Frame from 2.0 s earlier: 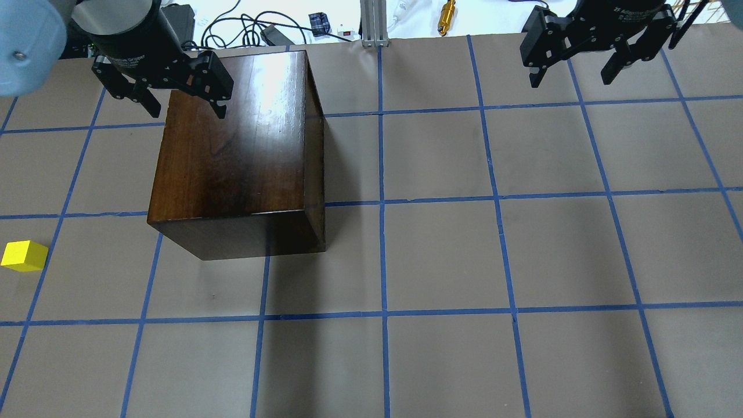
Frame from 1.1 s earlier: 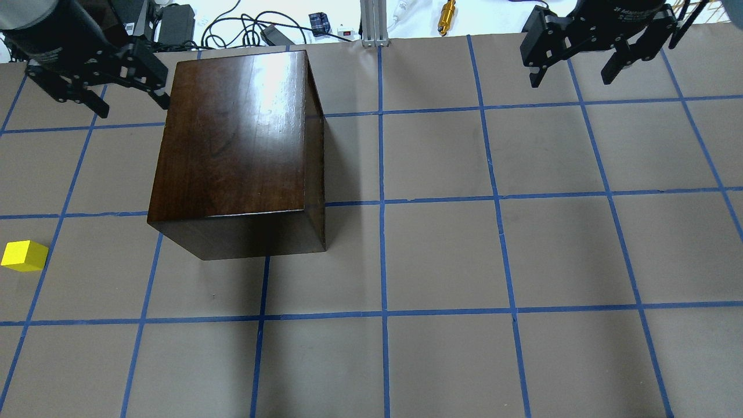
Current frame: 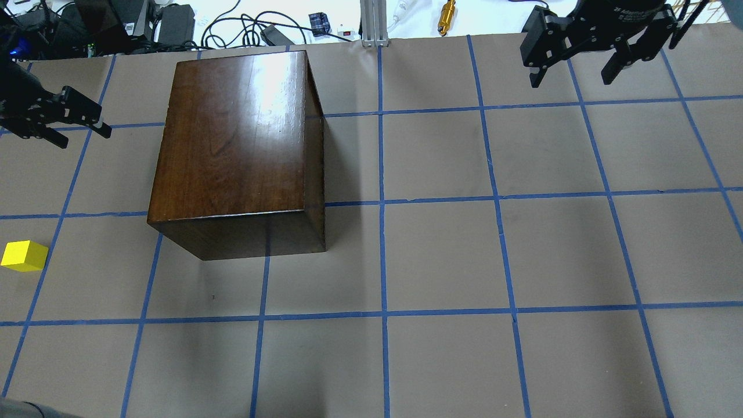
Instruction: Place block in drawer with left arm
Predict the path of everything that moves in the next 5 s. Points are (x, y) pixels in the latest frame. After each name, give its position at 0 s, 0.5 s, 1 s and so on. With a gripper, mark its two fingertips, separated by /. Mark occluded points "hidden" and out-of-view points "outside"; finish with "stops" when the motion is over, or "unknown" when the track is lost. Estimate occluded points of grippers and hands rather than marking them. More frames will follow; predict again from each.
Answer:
robot's left gripper: (69, 143)/(109, 134) (109, 148)/(146, 141) (124, 153)/(159, 145) (130, 161)/(165, 153) (133, 163)/(167, 155) (137, 163)/(170, 155) (136, 163)/(169, 155) (135, 164)/(168, 156) (136, 164)/(169, 157) (130, 160)/(163, 155) (111, 164)/(146, 159)

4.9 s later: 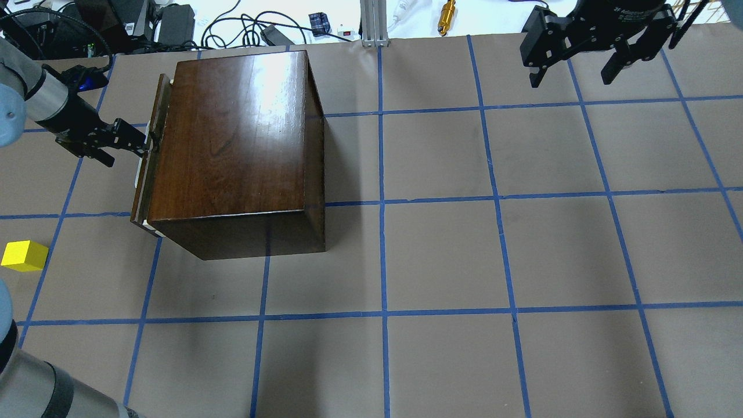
wooden drawer with pale interior: (206, 154) (192, 156) (179, 157) (171, 158) (164, 159) stops
robot's left gripper: (115, 163)/(150, 158) (102, 167)/(136, 161) (86, 170)/(121, 162) (71, 175)/(106, 165) (65, 176)/(100, 166) (59, 172)/(94, 161) (40, 168)/(76, 159) outside/(23, 193) outside outside outside

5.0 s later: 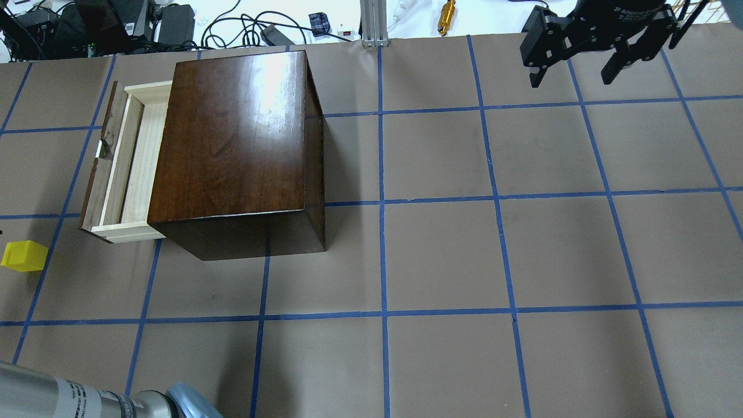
yellow block: (24, 255) (24, 255) (24, 255) (24, 255) (25, 255) (25, 253) (19, 250) (12, 246) (5, 243) (1, 201) (55, 153)
robot's left gripper: outside (8, 237)/outside (18, 235)/(8, 273) (22, 233)/(12, 271) (28, 238)/(18, 274) (29, 239)/(20, 271) (30, 244)/(24, 266) (27, 245)/(22, 267) (4, 232)/outside outside (48, 141)/(39, 165)

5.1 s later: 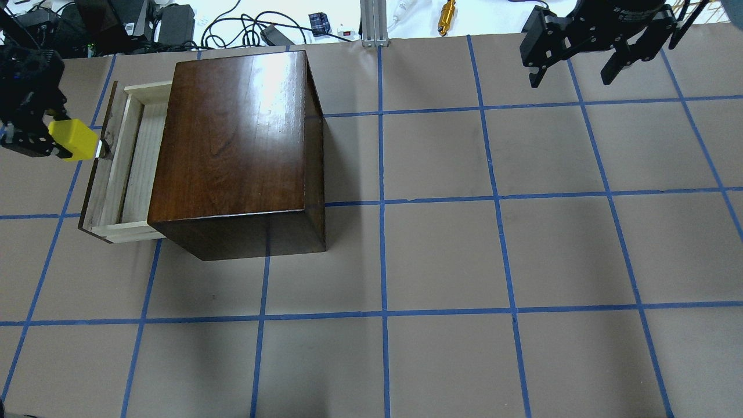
yellow block: (73, 139) (96, 139) (127, 143) (132, 147) (137, 152) (142, 156) stops
robot's left gripper: (71, 133)/(63, 157) (119, 130)/(112, 153) (130, 135)/(123, 157) (135, 140)/(128, 161) (140, 145)/(133, 166) (149, 148)/(144, 169) (149, 144)/(143, 169) (132, 125)/(126, 162) (135, 108)/(144, 148) (163, 105)/(193, 142) (156, 103)/(204, 125)

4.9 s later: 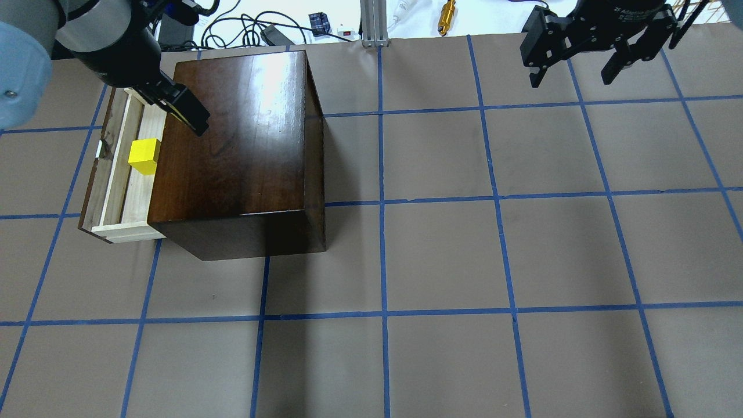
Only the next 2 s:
robot's left gripper: (158, 102)/(202, 130) (151, 112)/(208, 119) (150, 131)/(209, 128) stops

